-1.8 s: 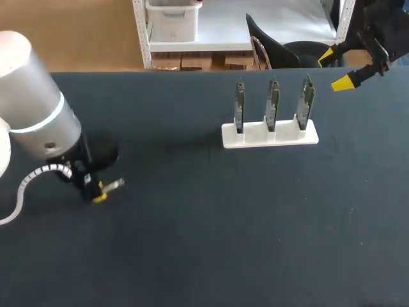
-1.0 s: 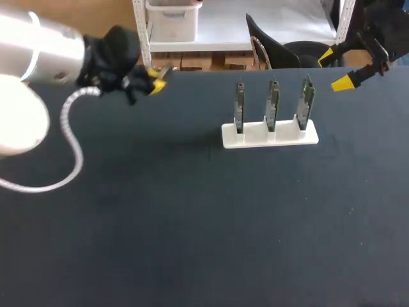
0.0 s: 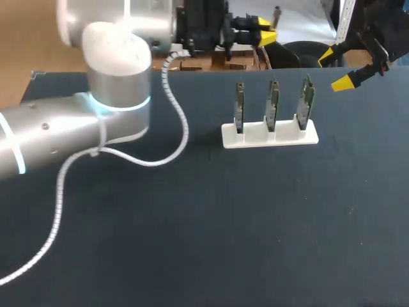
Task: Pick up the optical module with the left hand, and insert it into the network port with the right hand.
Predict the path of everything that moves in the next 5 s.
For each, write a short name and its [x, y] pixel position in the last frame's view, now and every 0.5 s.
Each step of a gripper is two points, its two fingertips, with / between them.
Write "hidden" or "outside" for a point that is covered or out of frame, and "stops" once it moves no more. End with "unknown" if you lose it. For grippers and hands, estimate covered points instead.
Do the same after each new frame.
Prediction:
small silver optical module: [275, 20] [293, 30] [311, 40] [317, 51] [318, 55] stops
robot's left gripper: [273, 30]/[274, 34] [309, 44]/[310, 48] [315, 50]/[316, 54] [315, 62]/[317, 66] [318, 64]/[319, 67] [317, 66]/[319, 69] [316, 67]/[318, 69] stops
robot's right gripper: [332, 86]/[320, 64] [332, 86]/[320, 64] [332, 86]/[320, 64] [332, 86]/[320, 64] [332, 86]/[320, 64] [332, 86]/[320, 64] [332, 86]/[320, 64] [332, 86]/[320, 64] [332, 86]/[320, 64] [332, 86]/[320, 64] [328, 69]/[320, 48]

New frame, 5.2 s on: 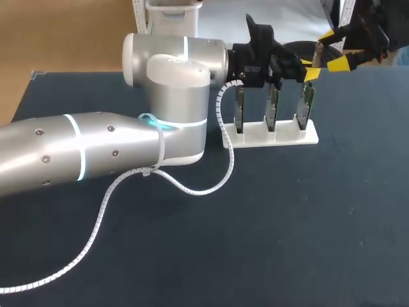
robot's left gripper: [315, 69]/[317, 72] [315, 69]/[317, 72] [315, 69]/[317, 72] [315, 69]/[317, 72] [315, 69]/[317, 72] [315, 69]/[317, 72] [315, 69]/[317, 72] [315, 68]/[318, 73] [308, 67]/[319, 85] [302, 69]/[312, 92] [300, 72]/[309, 95]
robot's right gripper: [328, 66]/[319, 44] [321, 61]/[311, 38] [321, 57]/[310, 34] [320, 56]/[309, 35] [324, 60]/[312, 39] [323, 61]/[310, 40] [318, 55]/[312, 46] [316, 53]/[313, 50] stops

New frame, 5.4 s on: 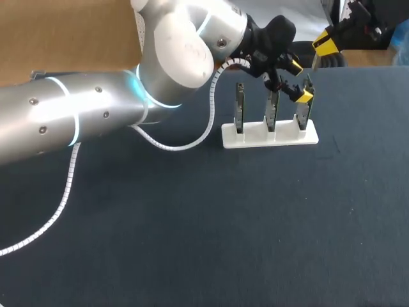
small silver optical module: [318, 56] [318, 57] [318, 57] [318, 58] [318, 61] [317, 67] [316, 72] stops
robot's right gripper: [317, 51]/[315, 48] [316, 51]/[315, 48] [316, 51]/[314, 48] [316, 51]/[314, 48] [315, 58]/[313, 55] [315, 65]/[313, 61] [313, 69]/[311, 65] stops

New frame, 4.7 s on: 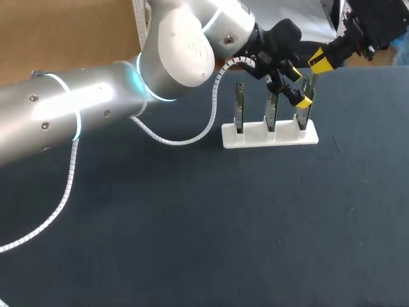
small silver optical module: [315, 74] [315, 73] [314, 73] [314, 74] [312, 78] [312, 79] [311, 80] [311, 80] [311, 81] [311, 83] [310, 87]
robot's right gripper: [312, 69]/[311, 65] [312, 69]/[311, 65] [312, 69]/[311, 65] [312, 69]/[310, 66] [311, 72]/[310, 69] [312, 76]/[308, 66] [318, 75]/[310, 52] [318, 66]/[312, 49] [311, 59]/[311, 59] [310, 65]/[310, 65] [309, 72]/[308, 72]

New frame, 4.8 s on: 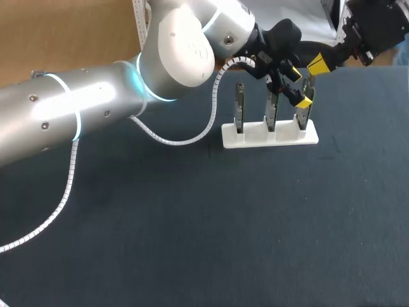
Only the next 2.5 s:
robot's left gripper: [298, 80]/[307, 103] [298, 80]/[307, 103] [298, 80]/[307, 103] [298, 80]/[307, 103] [298, 80]/[307, 103] [300, 70]/[309, 95]
robot's right gripper: [310, 70]/[309, 70] [308, 75]/[308, 75] [309, 77]/[309, 76] [308, 78]/[308, 78] [308, 78]/[308, 78] [312, 60]/[312, 60]

